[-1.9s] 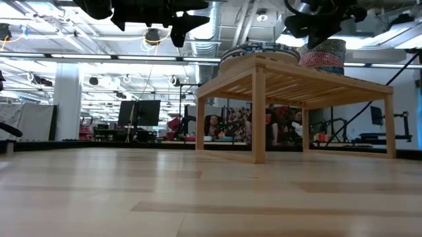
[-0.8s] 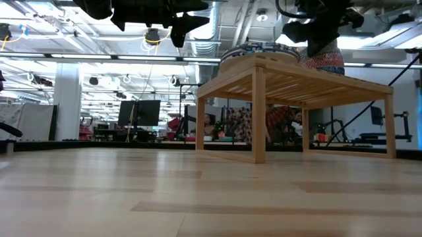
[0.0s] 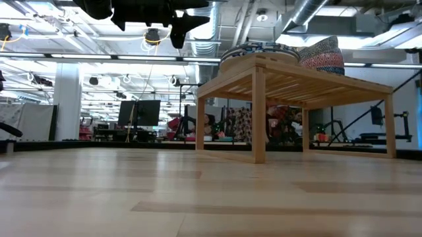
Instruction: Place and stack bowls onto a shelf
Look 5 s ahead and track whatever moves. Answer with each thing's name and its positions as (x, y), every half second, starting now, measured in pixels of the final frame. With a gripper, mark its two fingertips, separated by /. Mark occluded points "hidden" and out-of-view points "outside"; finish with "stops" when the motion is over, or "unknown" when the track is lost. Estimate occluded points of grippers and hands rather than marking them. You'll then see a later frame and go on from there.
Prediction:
robot's left gripper: (209, 18)/(208, 5) (211, 18)/(210, 3) (215, 10)/outside (216, 5)/outside (216, 4)/outside (216, 5)/outside (216, 7)/outside stops
robot's right gripper: (333, 6)/(334, 6) (346, 17)/(347, 18) (348, 34)/(348, 34) (336, 47)/(336, 47) (336, 40)/(337, 40) (330, 43)/(330, 43) (334, 48)/(334, 48) (332, 52)/(332, 52) (340, 46)/(340, 46) (346, 48)/(346, 48) (337, 52)/(338, 52)

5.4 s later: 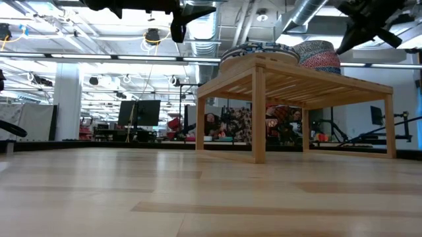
robot's left gripper: (216, 8)/outside (216, 8)/outside (216, 8)/outside (216, 8)/outside (216, 8)/outside (216, 6)/outside outside outside outside outside outside
robot's right gripper: (337, 53)/(337, 53) (333, 52)/(334, 52) (329, 50)/(329, 50) (329, 59)/(329, 59) (329, 54)/(329, 54) (303, 28)/(303, 28) (298, 43)/(298, 43) (294, 45)/(294, 45) (304, 28)/(304, 28) outside outside

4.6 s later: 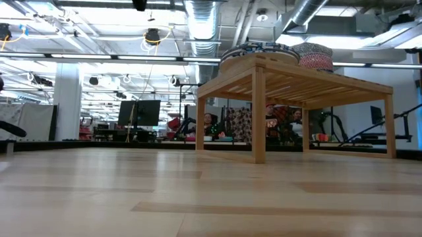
robot's left gripper: outside outside outside outside (108, 16)/(108, 16) (110, 23)/(110, 23) (109, 64)/(109, 64) stops
robot's right gripper: outside outside outside outside outside outside outside (355, 3)/(355, 4) (355, 24)/(354, 24) (353, 36)/(352, 37) outside

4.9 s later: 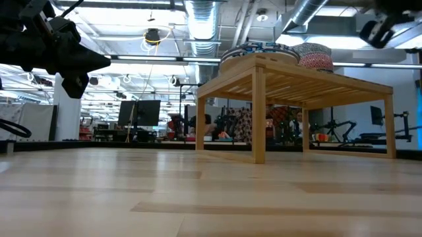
wide white bowl with blue pattern: hidden hidden hidden hidden (409, 4) (353, 6) (285, 24) (264, 33) (263, 34) (267, 41) (261, 48)
robot's right gripper: outside outside outside outside outside outside outside (288, 10)/(289, 11) (289, 4)/(294, 18) (293, 14)/(303, 33) (296, 11)/(305, 30)

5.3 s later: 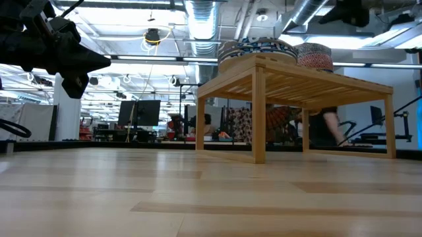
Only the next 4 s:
robot's right gripper: (318, 1)/(322, 23) (342, 24)/(339, 36) (347, 36)/(347, 37) (354, 44)/(353, 45) (355, 46)/(352, 50) (358, 39)/(354, 44) stops

